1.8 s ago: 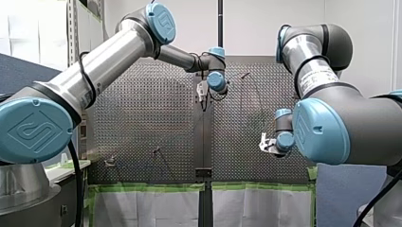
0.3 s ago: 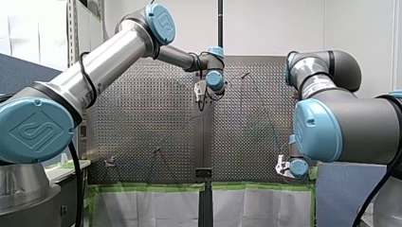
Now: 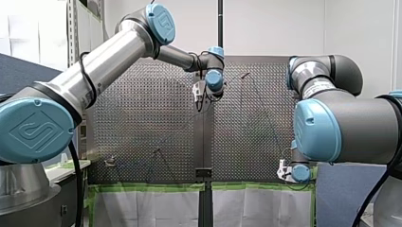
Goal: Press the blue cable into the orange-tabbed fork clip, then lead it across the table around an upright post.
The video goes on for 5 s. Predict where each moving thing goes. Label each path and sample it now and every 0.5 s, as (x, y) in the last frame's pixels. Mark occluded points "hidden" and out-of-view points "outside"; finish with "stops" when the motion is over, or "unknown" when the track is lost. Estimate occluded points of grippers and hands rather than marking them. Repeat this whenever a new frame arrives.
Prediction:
blue cable: (209, 114) (209, 114) (209, 114) (209, 114) (209, 114) (209, 114) (209, 114) (212, 120) (216, 127) (218, 132) (219, 134)
robot's left gripper: (219, 92) (217, 93) (217, 95) (219, 98) (222, 96) (223, 85) (228, 72) (235, 65) (240, 70) stops

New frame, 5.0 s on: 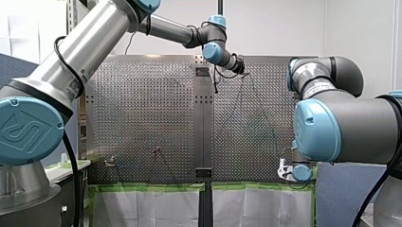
robot's left gripper: (243, 68) (238, 72) (235, 72) (230, 64) (223, 51) (218, 38) (211, 26) (210, 44) (208, 58) (205, 69) (200, 79)

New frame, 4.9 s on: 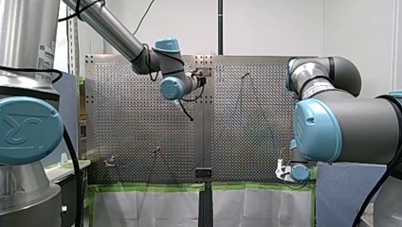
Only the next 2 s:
robot's left gripper: (202, 77) (191, 88) (176, 111) (171, 121) (171, 121)

